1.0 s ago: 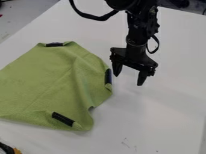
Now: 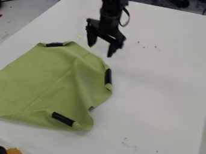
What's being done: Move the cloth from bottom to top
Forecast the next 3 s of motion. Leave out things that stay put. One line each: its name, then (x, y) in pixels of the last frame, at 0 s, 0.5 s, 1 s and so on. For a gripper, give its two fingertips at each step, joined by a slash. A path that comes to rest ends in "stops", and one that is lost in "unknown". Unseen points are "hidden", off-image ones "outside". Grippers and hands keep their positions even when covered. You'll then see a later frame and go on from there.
green cloth with black taped corners: (53, 87) (53, 87) (54, 87) (55, 84) (57, 78) (58, 74) (58, 73)
black robot gripper: (90, 47)/(109, 57) (69, 41)/(85, 49) (61, 40)/(76, 48) (63, 39)/(72, 45) (66, 38)/(70, 41) (67, 34)/(71, 37) (65, 31)/(74, 35)

